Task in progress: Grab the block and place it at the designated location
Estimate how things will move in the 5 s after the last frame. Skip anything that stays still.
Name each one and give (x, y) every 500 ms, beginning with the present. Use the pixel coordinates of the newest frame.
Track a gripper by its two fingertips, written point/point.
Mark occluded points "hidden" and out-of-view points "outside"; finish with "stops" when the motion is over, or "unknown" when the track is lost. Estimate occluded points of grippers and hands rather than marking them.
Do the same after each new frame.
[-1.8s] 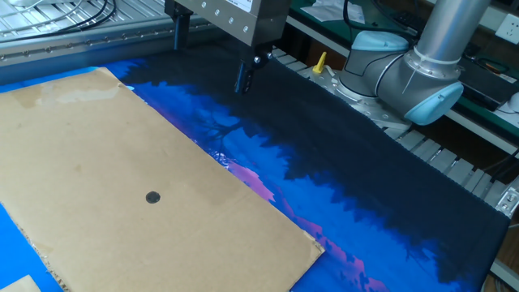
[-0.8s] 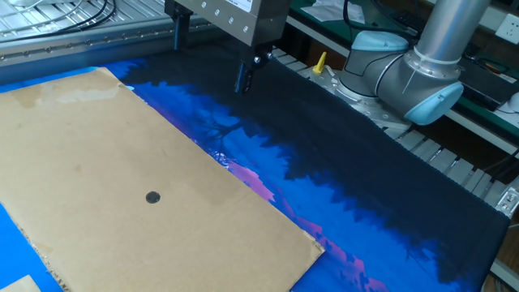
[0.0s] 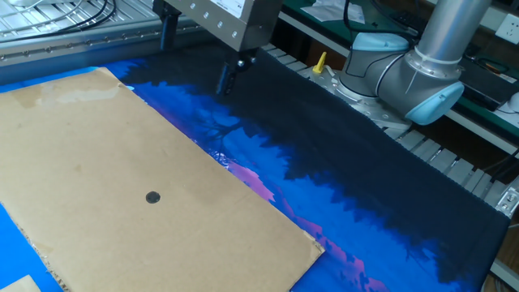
black two-finger gripper: (165, 49)/(223, 94) (170, 54)/(214, 89) (180, 65)/(206, 87) (193, 80)/(203, 88) (210, 84)/(216, 88) (218, 88)/(225, 93) (214, 93)/(220, 97) (189, 98)/(196, 104) (156, 126)/(164, 133) (136, 155)/(150, 172) (138, 165)/(149, 176)

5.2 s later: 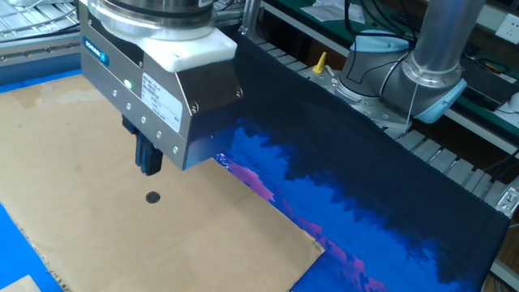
black two-finger gripper: (141, 167)/(150, 174) (132, 180)/(141, 187) (122, 182)/(132, 190) (71, 204)/(82, 213) outside outside outside outside outside outside outside

